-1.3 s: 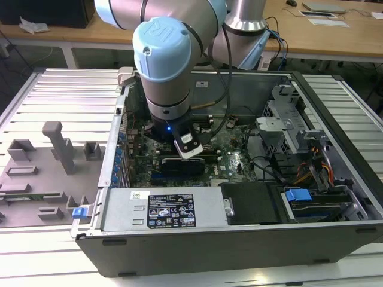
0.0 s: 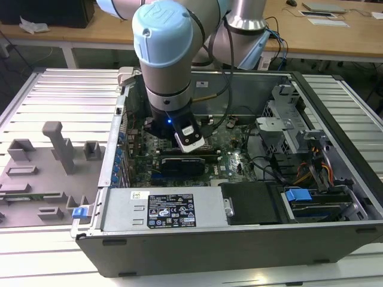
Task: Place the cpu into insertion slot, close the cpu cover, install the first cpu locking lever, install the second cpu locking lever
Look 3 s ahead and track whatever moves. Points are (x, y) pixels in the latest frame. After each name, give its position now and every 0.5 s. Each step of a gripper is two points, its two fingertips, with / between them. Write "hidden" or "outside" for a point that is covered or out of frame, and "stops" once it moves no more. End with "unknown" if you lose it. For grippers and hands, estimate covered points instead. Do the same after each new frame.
gripper: (177, 145)/(177, 145) (185, 146)/(184, 146) (191, 146)/(191, 146) (192, 144)/(192, 144) (192, 139)/(191, 139) (191, 135)/(191, 135) (191, 134)/(191, 134)

